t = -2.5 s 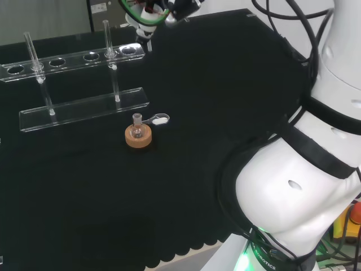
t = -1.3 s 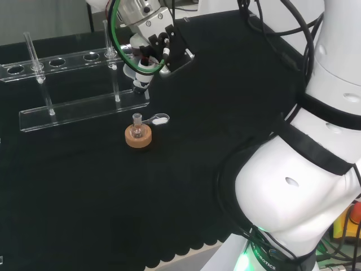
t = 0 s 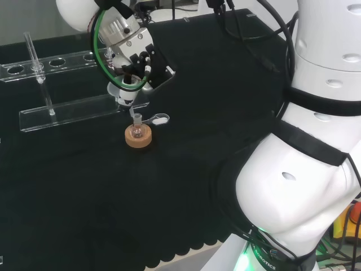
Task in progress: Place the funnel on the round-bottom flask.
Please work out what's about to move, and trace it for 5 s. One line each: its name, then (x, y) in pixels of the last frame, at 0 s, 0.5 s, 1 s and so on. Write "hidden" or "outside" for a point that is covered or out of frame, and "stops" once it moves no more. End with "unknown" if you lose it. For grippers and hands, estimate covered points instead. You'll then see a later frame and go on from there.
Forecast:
translucent plastic funnel: (125, 95) (126, 91) (129, 93) (129, 94) (128, 95) (130, 97) (130, 97) (131, 99) (133, 101) stops
robot's hand: (120, 96) (121, 92) (125, 94) (124, 96) (124, 96) (125, 99) (124, 99) (126, 100) (128, 103) stops

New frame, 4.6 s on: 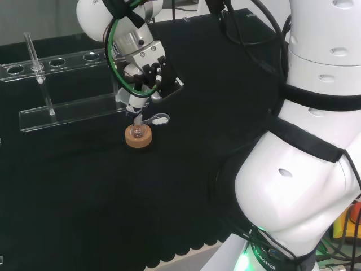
translucent plastic funnel: (134, 102) (134, 102) (135, 103) (136, 105) (138, 106) stops
robot's hand: (128, 104) (127, 106) (127, 106) (126, 103) (127, 103) (124, 100) (124, 95) (140, 91) (157, 92) (163, 103) (162, 109)

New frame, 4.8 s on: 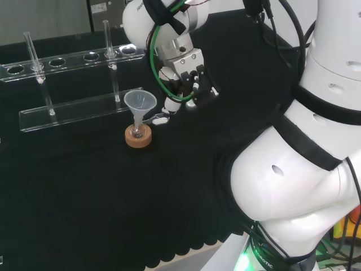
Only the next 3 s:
translucent plastic funnel: (140, 107) (140, 107) (140, 107) (138, 106) (135, 106) (134, 107) (131, 107)
robot's hand: (164, 107) (157, 111) (155, 109) (151, 107) (151, 107) (148, 107) (148, 106)

